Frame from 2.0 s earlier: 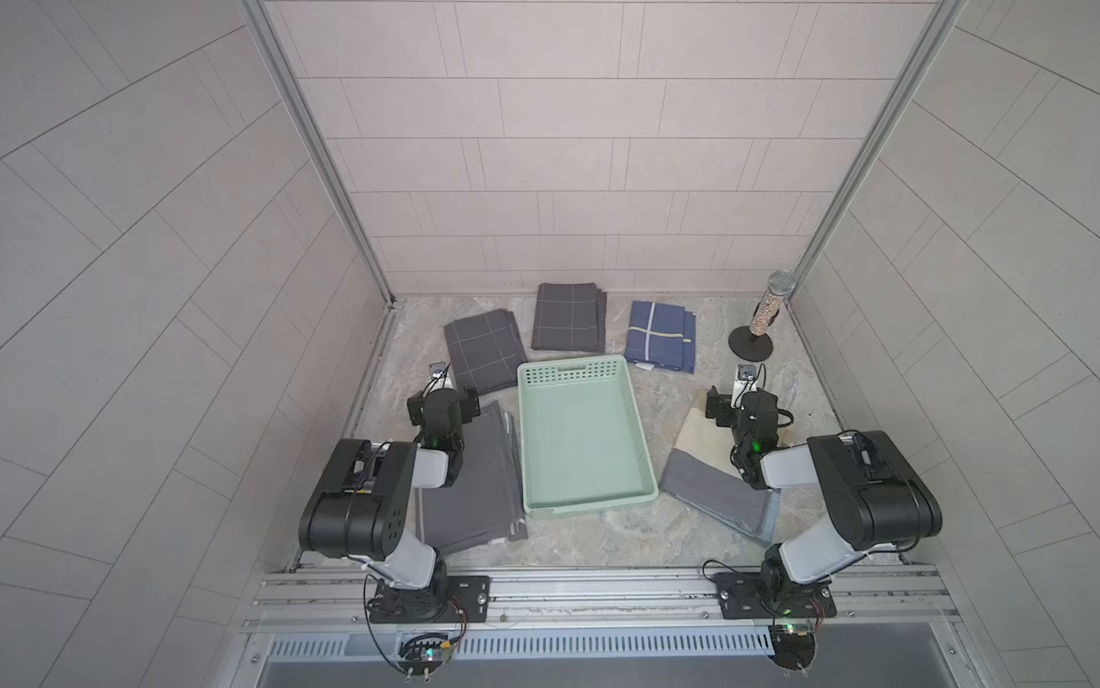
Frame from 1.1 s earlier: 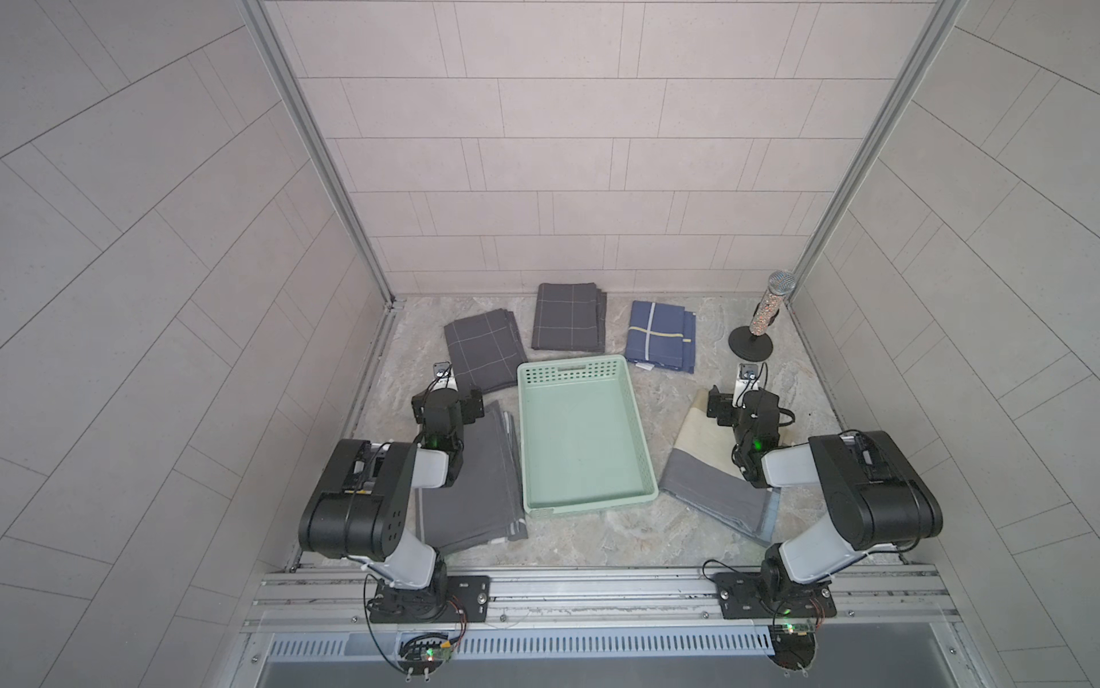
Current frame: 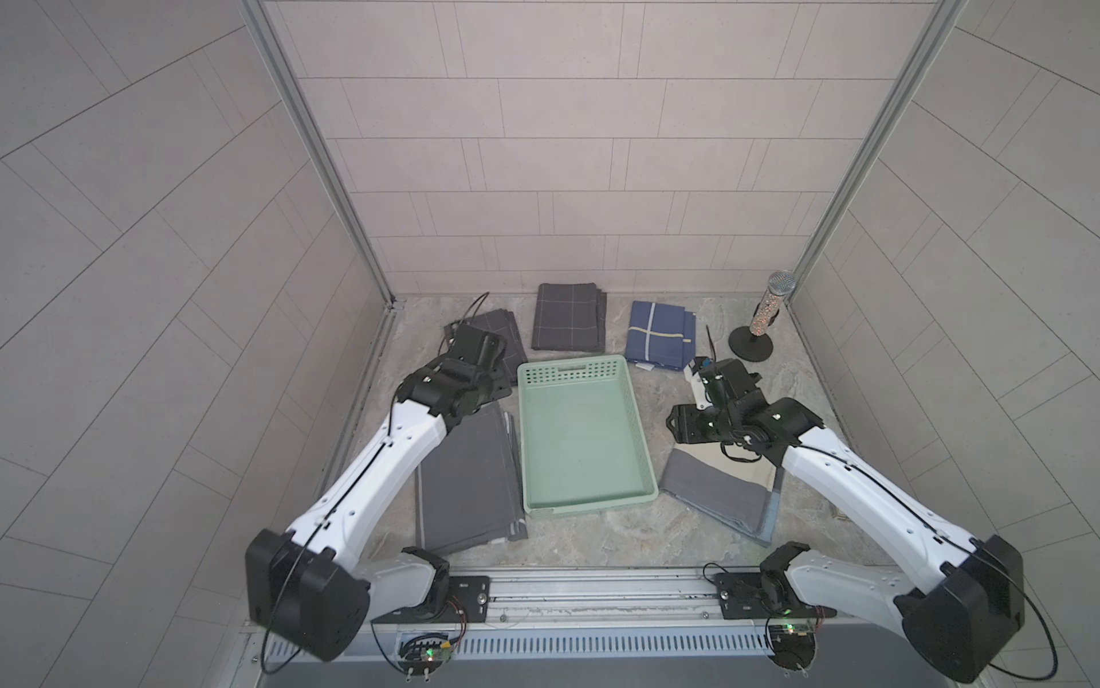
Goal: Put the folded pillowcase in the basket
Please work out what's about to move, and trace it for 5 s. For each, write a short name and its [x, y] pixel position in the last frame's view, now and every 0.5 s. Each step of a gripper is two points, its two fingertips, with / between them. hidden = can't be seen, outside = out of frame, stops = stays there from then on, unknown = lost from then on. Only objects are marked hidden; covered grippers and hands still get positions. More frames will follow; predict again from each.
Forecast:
beige and gray striped pillowcase: [727, 463] [727, 463] [727, 463] [727, 463] [727, 463] [727, 463] [729, 485] [731, 487] [731, 487] [710, 460] [701, 446]
left gripper: [493, 368]/[505, 396] [519, 402]/[520, 430] [539, 416]/[536, 444] [562, 399]/[558, 428] [632, 389]/[624, 420] [670, 378]/[665, 408] [684, 375]/[677, 402] [713, 404]/[705, 430] [706, 420]/[696, 439] [691, 398]/[685, 413] [682, 391]/[677, 404]
right gripper: [674, 437]/[677, 409] [644, 438]/[646, 414] [646, 455]/[646, 430] [634, 458]/[637, 432] [718, 433]/[727, 408] [694, 430]/[701, 408] [703, 458]/[708, 435] [729, 447]/[741, 423] [732, 454]/[742, 430] stops

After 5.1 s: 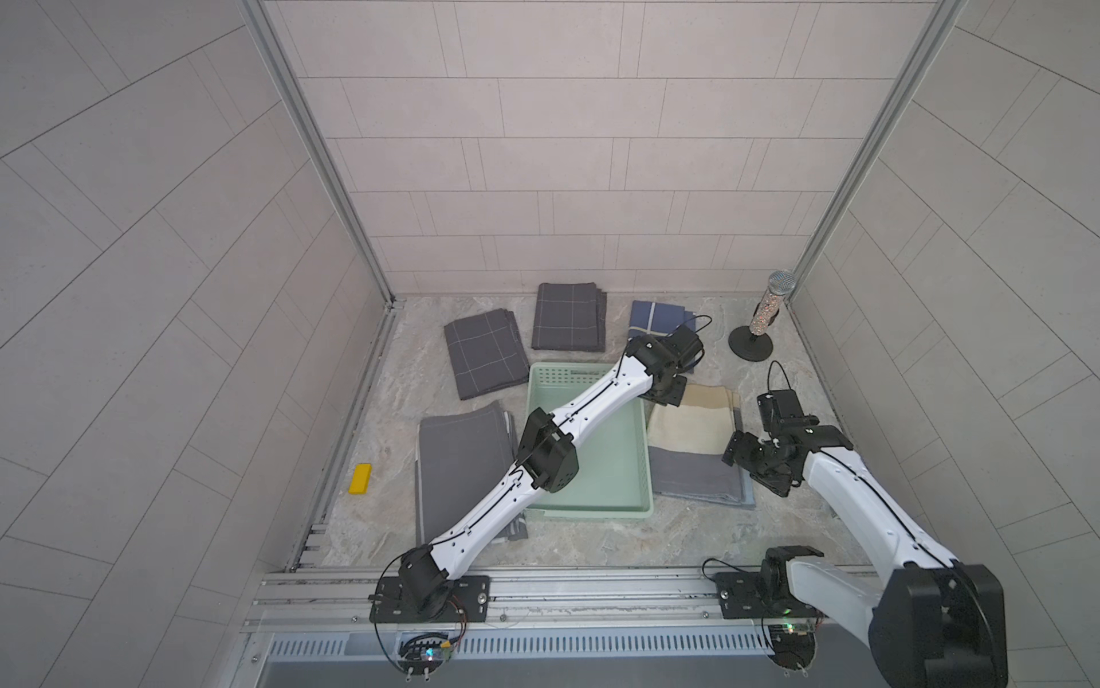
mint green plastic basket: [586, 439] [586, 439] [586, 439] [586, 439] [586, 439] [586, 439] [587, 439] [588, 439] [588, 439] [596, 439] [630, 437]
beige and gray striped pillowcase: [699, 444] [698, 442] [703, 439] [684, 424] [618, 412] [594, 427] [590, 441] [588, 447] [588, 447] [595, 448] [628, 446]
left gripper: [681, 390]/[676, 402] [681, 390]/[676, 402] [696, 391]/[691, 404] [684, 376]/[679, 389] [600, 364]/[596, 378] [564, 384]/[560, 398] [566, 387]/[562, 403] [557, 396]/[553, 415] [535, 421]/[535, 442] [535, 434]/[537, 449] [567, 438]/[569, 452]
right gripper: [727, 463]/[737, 439] [731, 478]/[737, 456] [735, 467]/[739, 455] [718, 456]/[722, 445] [659, 451]/[662, 440] [633, 459]/[635, 448] [620, 470]/[624, 454] [622, 473]/[626, 452] [644, 471]/[644, 451] [651, 472]/[651, 455] [685, 469]/[685, 452]

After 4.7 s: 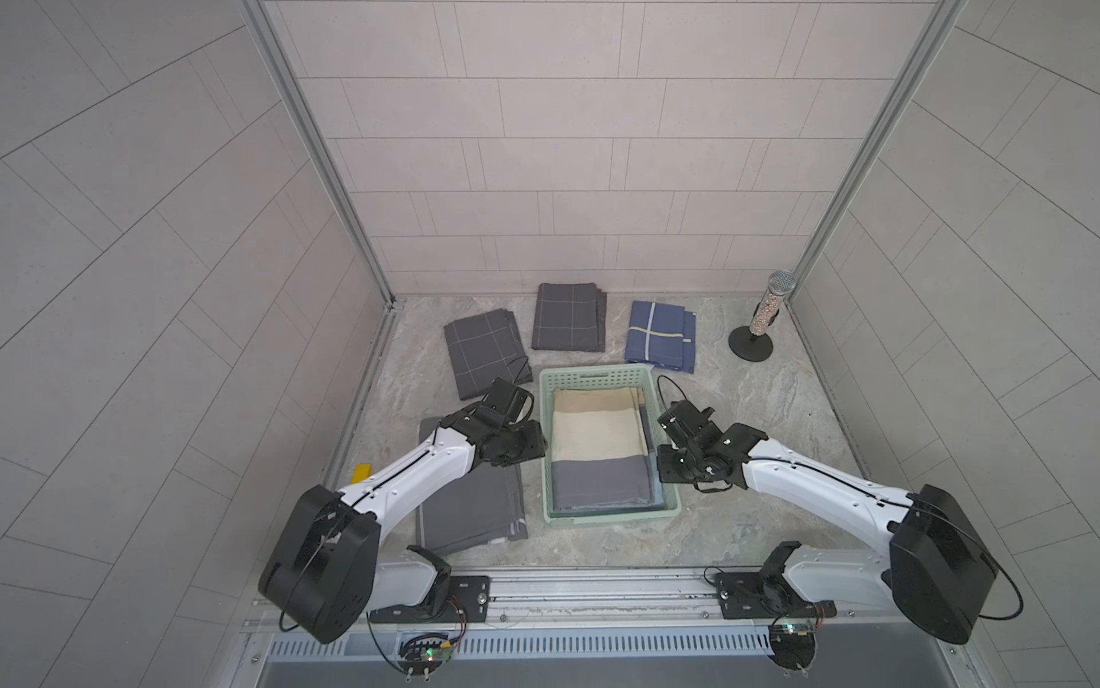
mint green plastic basket: [605, 440] [646, 435] [648, 432] [648, 432] [648, 432] [648, 432] [654, 432] stops
beige and gray striped pillowcase: [603, 449] [644, 444] [646, 440] [646, 440] [646, 440] [646, 440] [653, 440] stops
plain gray pillowcase: [469, 478] [469, 478] [469, 478] [469, 478] [469, 478] [474, 476] [503, 463] [516, 456] [516, 456] [517, 459] [519, 447]
left gripper: [543, 439]/[545, 454] [583, 437]/[584, 451] [574, 423]/[576, 451] [478, 407]/[490, 431] [435, 402]/[451, 424] [429, 404]/[446, 425] [442, 408]/[458, 429] [455, 405]/[469, 425] [469, 402]/[478, 420] [469, 411]/[474, 420] [483, 392]/[486, 401]
right gripper: [662, 473]/[662, 456] [701, 466]/[701, 449] [708, 456]/[712, 428] [587, 496]/[579, 468] [525, 521]/[516, 497] [517, 525]/[511, 507] [552, 499]/[548, 485] [564, 494]/[560, 480] stops

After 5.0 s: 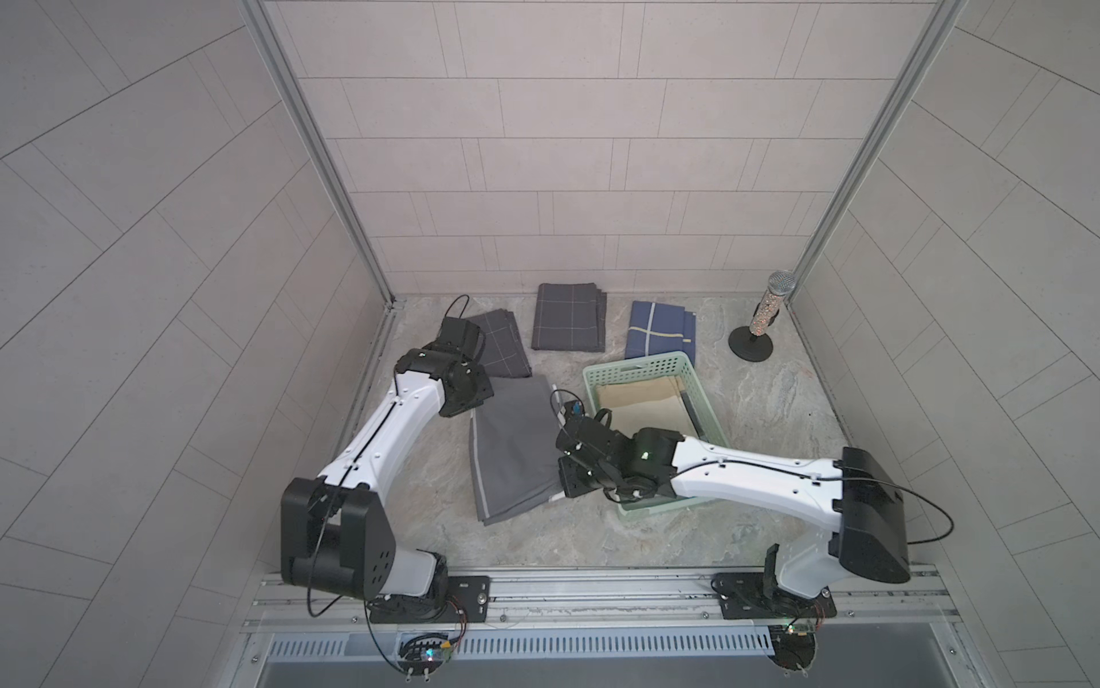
plain gray pillowcase: [519, 447] [605, 427] [657, 418] [659, 427] stops
dark gray checked pillowcase: [486, 353] [486, 353] [486, 353] [486, 353] [486, 353] [486, 353] [486, 353] [486, 353] [488, 370] [511, 420] [516, 451]
left gripper: [483, 392]/[486, 401] [562, 373]/[564, 381] [613, 361]/[612, 371] [621, 359]/[618, 373] [624, 357]/[621, 378] [612, 372]/[612, 399] [584, 378]/[584, 405] [515, 351]/[509, 375] [499, 371]/[489, 391] [521, 430]/[507, 452] [522, 452]/[511, 475]
right gripper: [567, 490]/[564, 478] [653, 470]/[652, 458] [707, 456]/[707, 441] [712, 453]/[715, 431] [709, 446]/[712, 419] [688, 444]/[691, 418] [699, 438]/[702, 412] [712, 452]/[715, 428] [709, 456]/[713, 432] [708, 452]/[715, 427] [676, 476]/[667, 449]

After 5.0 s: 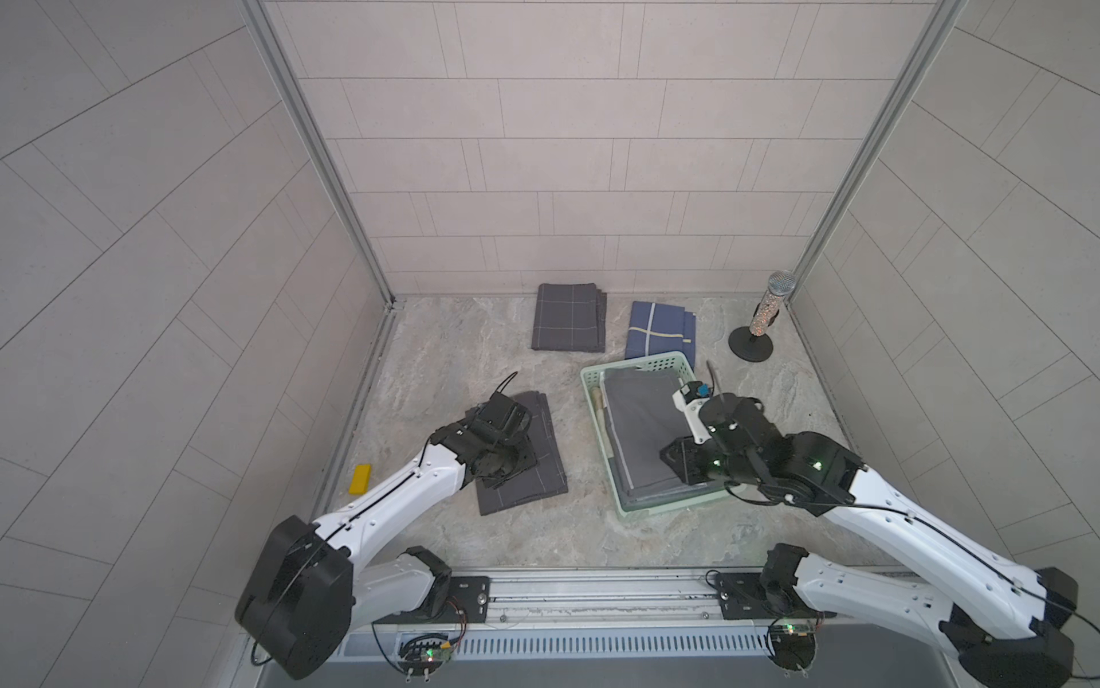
dark gray checked pillowcase: [516, 451] [516, 451] [516, 451] [516, 449] [524, 447] [570, 423] [638, 418] [661, 428] stops
left gripper: [522, 452]/[511, 475] [464, 392]/[474, 413] [462, 395]/[473, 414] [469, 404]/[474, 416] [480, 401]/[482, 411] [528, 379]/[528, 390] [596, 373]/[594, 384] [618, 390]/[615, 401] [620, 388]/[620, 408] [615, 404]/[615, 426] [610, 420]/[610, 444]
right gripper: [676, 476]/[667, 449] [559, 488]/[550, 461] [549, 488]/[544, 466] [548, 484]/[545, 469] [552, 482]/[548, 470] [611, 453]/[608, 441] [682, 448]/[681, 436] [704, 463]/[704, 450] [705, 468]/[708, 444] [697, 452]/[701, 426] [690, 436]/[693, 409]

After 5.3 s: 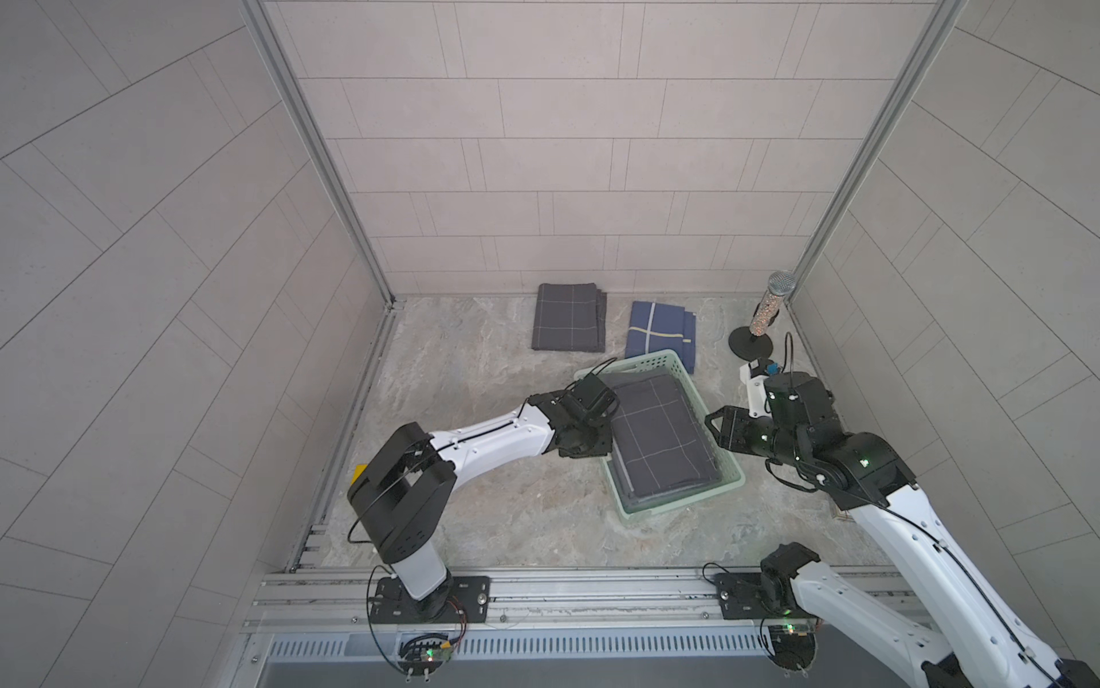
mint green plastic basket: [657, 432] [615, 456] [541, 428] stops
plain gray pillowcase: [658, 433] [615, 458] [544, 430] stops
dark gray checked pillowcase: [658, 433] [619, 461] [547, 431] stops
navy pillowcase with crossed stripes: [660, 335] [660, 335] [660, 335] [660, 335] [660, 336] [664, 367] [671, 434] [672, 446] [674, 448] [681, 459] [681, 459]
left gripper: [607, 439]/[607, 452] [564, 442]/[562, 456] [498, 421]/[494, 436] [497, 405]/[494, 427] [493, 398]/[495, 429] [517, 402]/[519, 433] [561, 408]/[560, 440] [635, 406]/[630, 433] [664, 393]/[659, 414] [650, 389]/[646, 407] [658, 397]/[651, 415]
right gripper: [712, 439]/[715, 411] [708, 452]/[712, 427] [696, 450]/[700, 424] [673, 403]/[678, 379] [659, 344]/[663, 325] [659, 382]/[662, 364] [671, 451]/[673, 431] [707, 461]/[711, 435] [690, 461]/[693, 439] [700, 481]/[703, 457] [708, 476]/[712, 449]

